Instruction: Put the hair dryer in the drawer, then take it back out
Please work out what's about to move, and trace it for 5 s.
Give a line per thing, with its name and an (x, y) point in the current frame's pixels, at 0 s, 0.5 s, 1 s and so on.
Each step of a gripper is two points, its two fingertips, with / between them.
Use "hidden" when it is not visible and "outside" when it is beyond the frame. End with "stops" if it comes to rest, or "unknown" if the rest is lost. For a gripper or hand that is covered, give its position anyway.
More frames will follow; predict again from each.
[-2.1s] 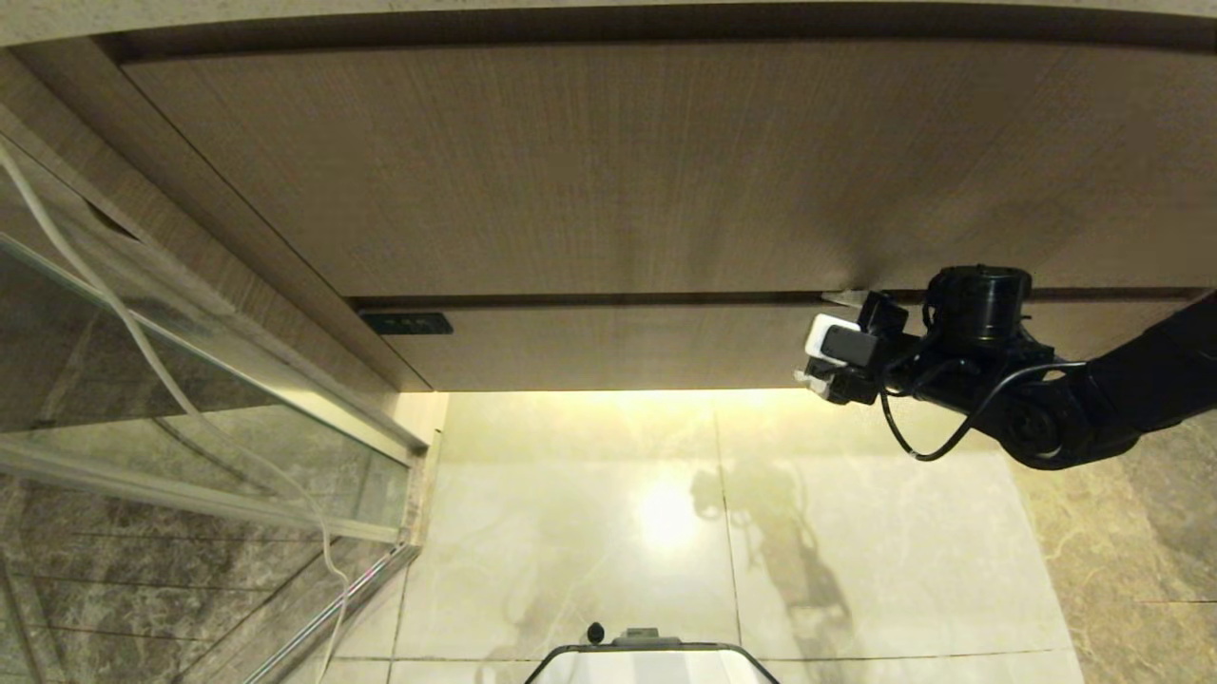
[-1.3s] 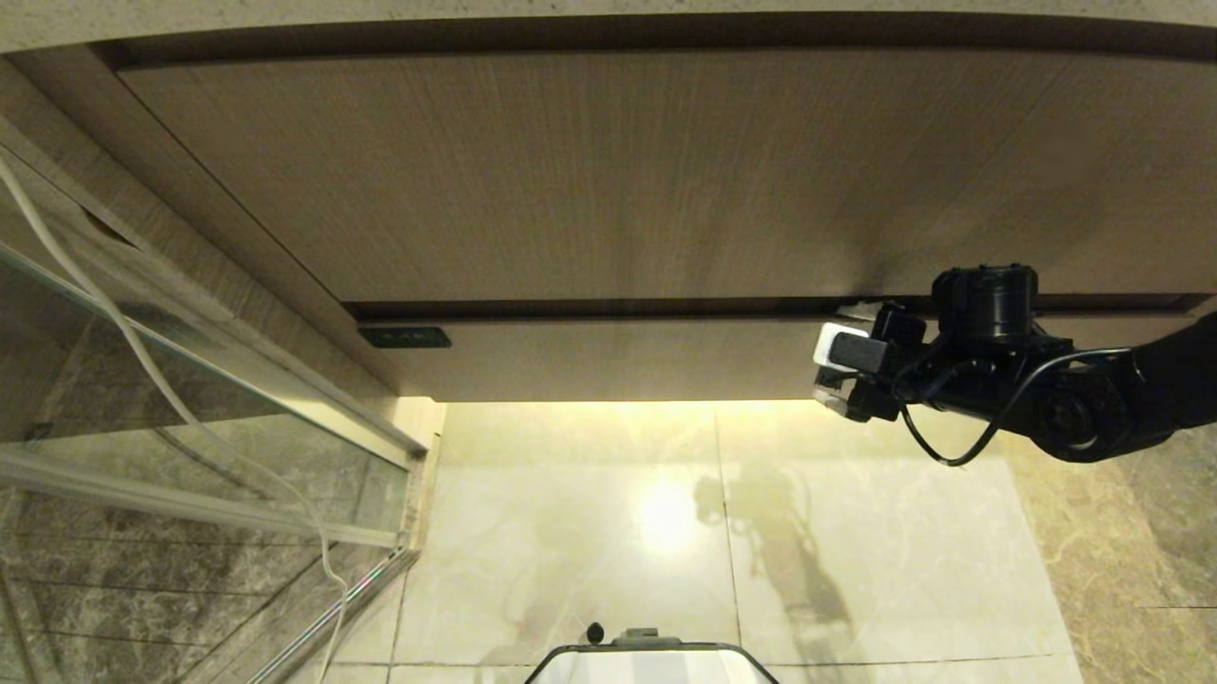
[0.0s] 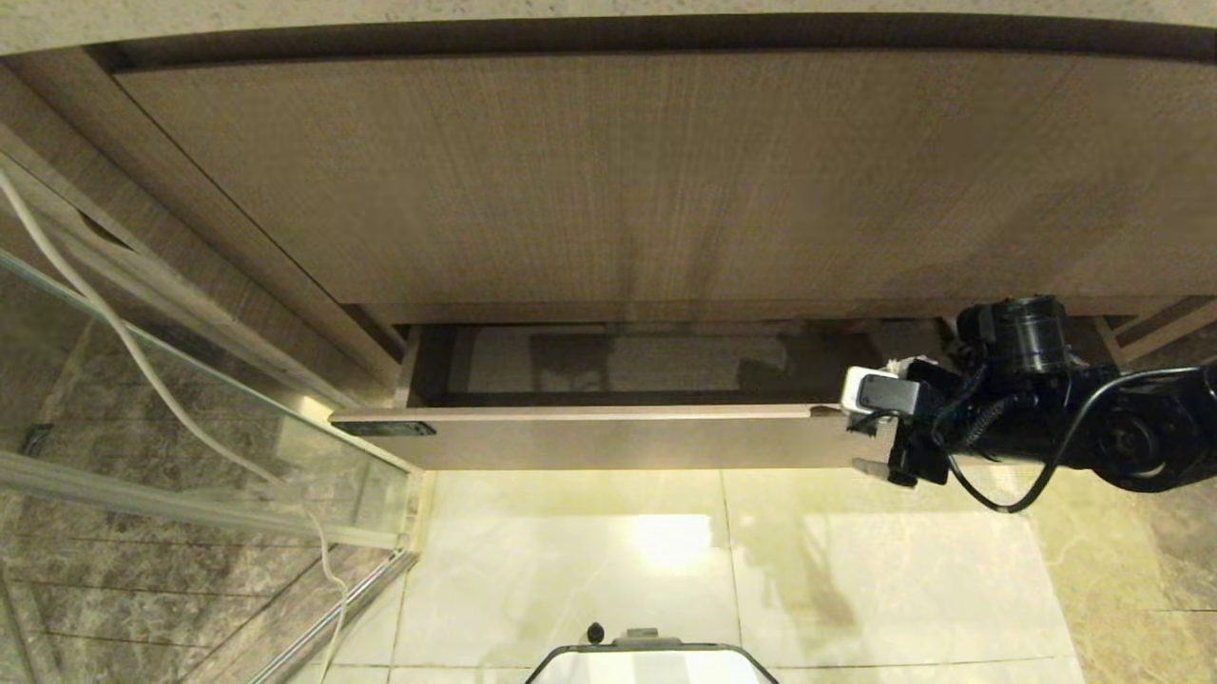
wooden drawer: (757, 391) (757, 390) (759, 398) (761, 408) (768, 422) (775, 443) (777, 466) (779, 489) stops
white hair dryer: hidden (972, 340) (979, 354) (986, 370) (995, 389) (1011, 423) (1021, 451) (1031, 477) stops
robot's right gripper: (857, 462)/(873, 376) (915, 478)/(935, 384) (929, 455)/(985, 380) (1017, 464)/(1098, 405) (1078, 408)/(1136, 384) (1101, 382)/(1104, 382) (1067, 397)/(1069, 397) (1032, 429)/(1071, 426) (1007, 469)/(1074, 464) (982, 468)/(1054, 464) (965, 460)/(1035, 457)

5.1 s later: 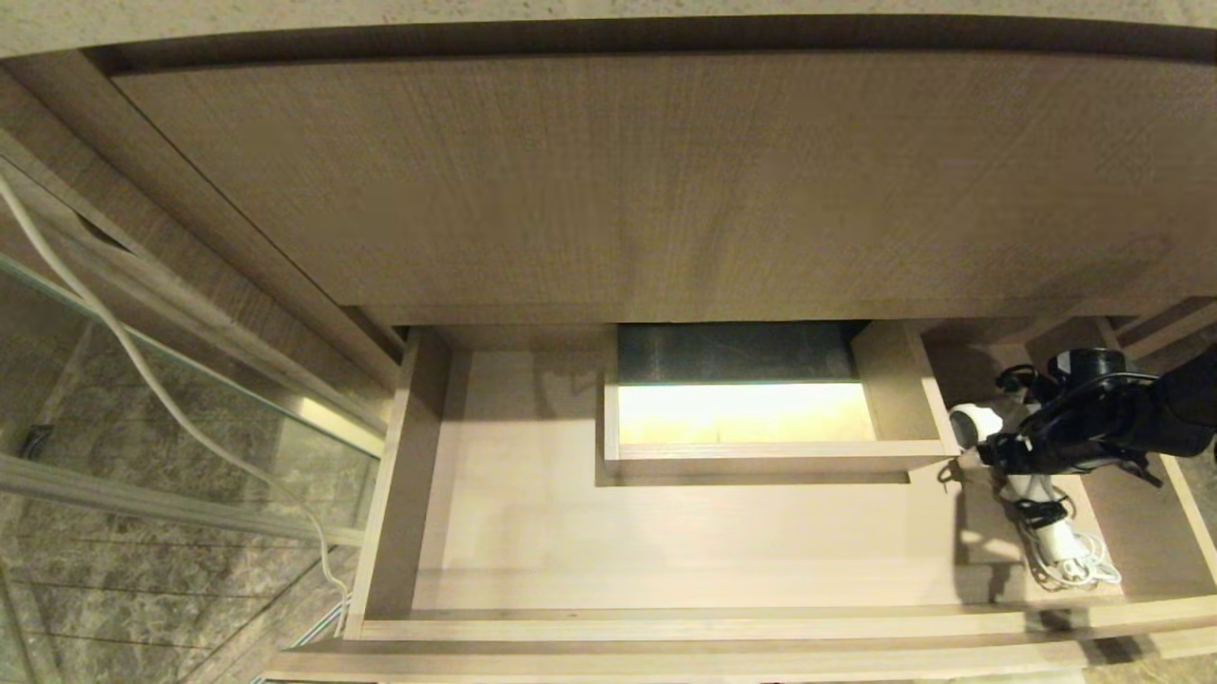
wooden drawer: (780, 494) (780, 494) (780, 494) (780, 494) (780, 494) (774, 494) (761, 494) (752, 501) (748, 510) (744, 516) (742, 532)
white hair dryer: (1033, 483) (1041, 472) (1049, 462) (1078, 443) (1139, 411) (1184, 375) (1203, 335) hidden hidden hidden hidden
robot's right gripper: (964, 459)/(1034, 457) (969, 460)/(1022, 457) (998, 437)/(1023, 435) (1037, 408)/(1065, 404) (1087, 381)/(1120, 375) (1165, 358)/(1205, 350) outside outside outside outside outside

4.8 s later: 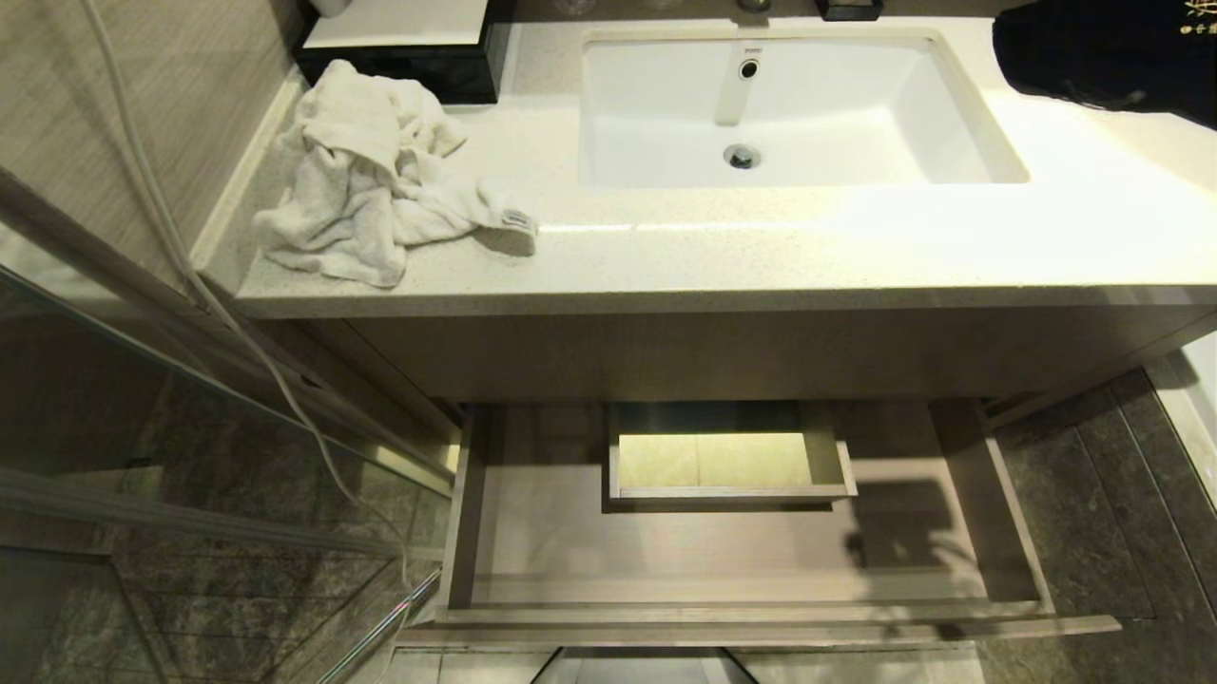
wooden drawer: (742, 519) (742, 551) (745, 593) (745, 596) (745, 597) (745, 597) (745, 594) (745, 590) (742, 550) (738, 500) (731, 456)
white hair dryer: hidden hidden hidden (1202, 118) (1189, 205) (1181, 213) (1177, 213) (1177, 207) (1149, 173) (1118, 129) (1091, 92)
robot's right gripper: outside outside outside outside (1211, 220)/outside (1191, 242)/outside outside outside outside outside outside

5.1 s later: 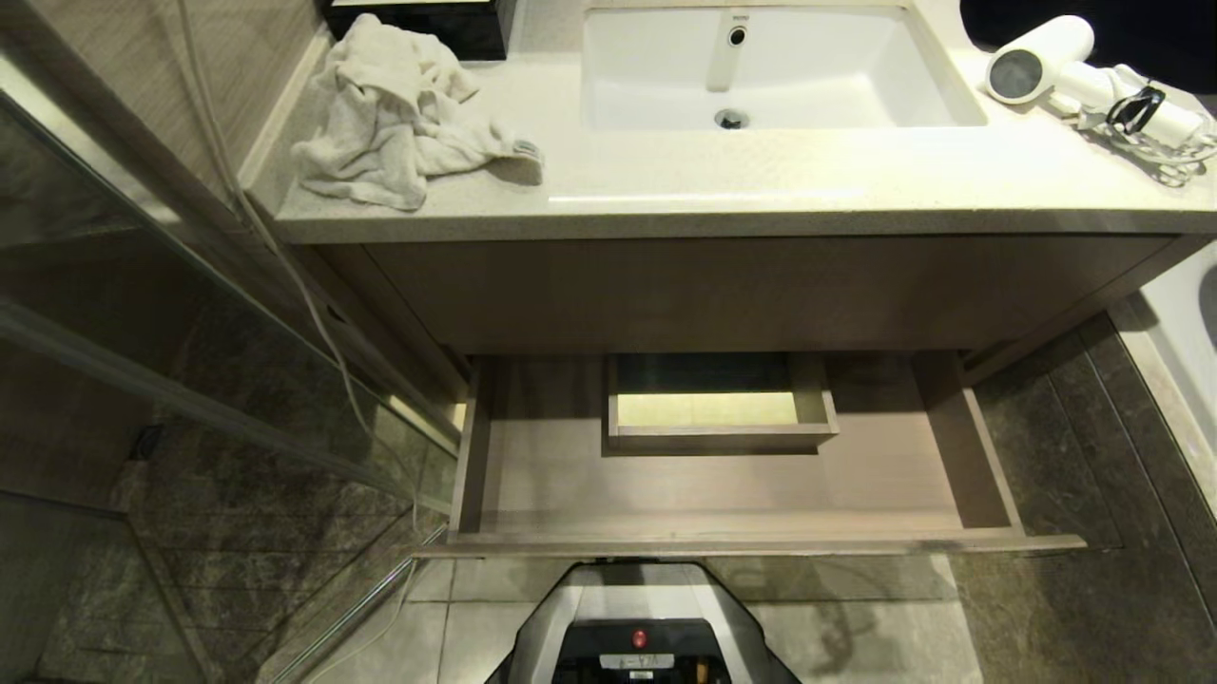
wooden drawer: (730, 450) (734, 441) (740, 435) (746, 430) (755, 432) (769, 462) (782, 484) (793, 493) (802, 498) stops
white hair dryer: (1088, 87) (1102, 61) hidden hidden hidden hidden hidden hidden hidden hidden hidden

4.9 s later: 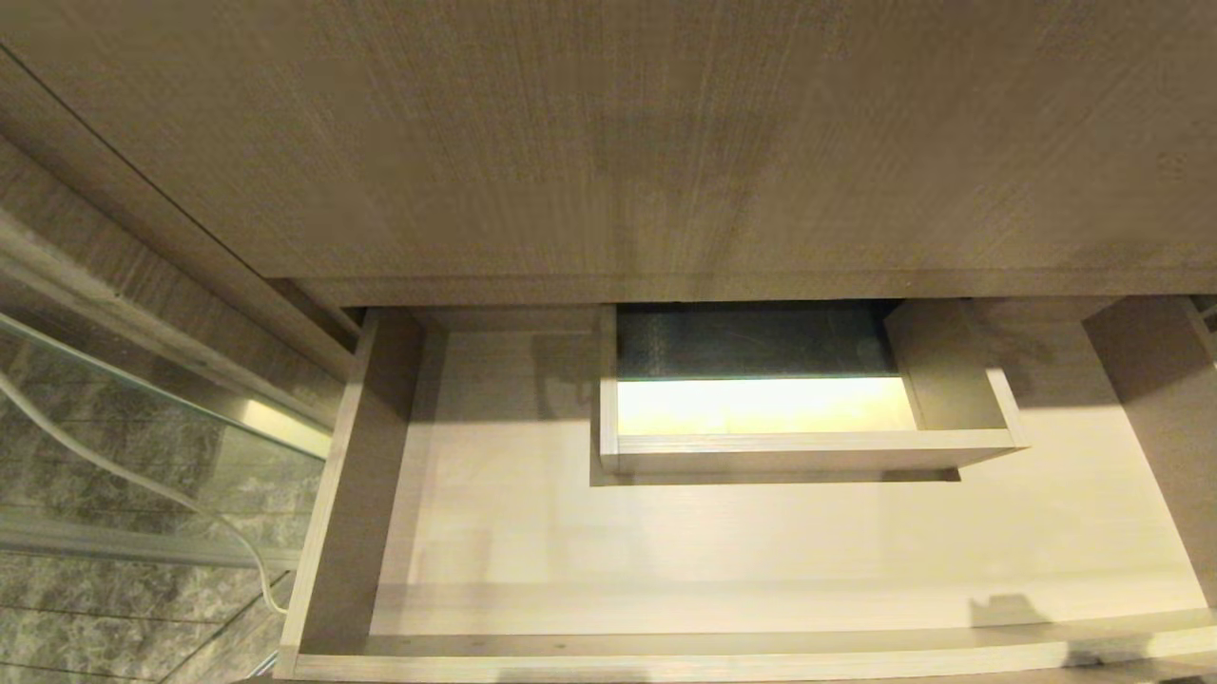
wooden drawer: (802, 500) (802, 498) (802, 494) (790, 417) (774, 344) stops
robot's right gripper: outside outside outside (1167, 498)/(1171, 498) (1164, 449)/(1168, 449) (1207, 569)/(1211, 568) (1191, 677)/(1194, 676) outside outside outside outside

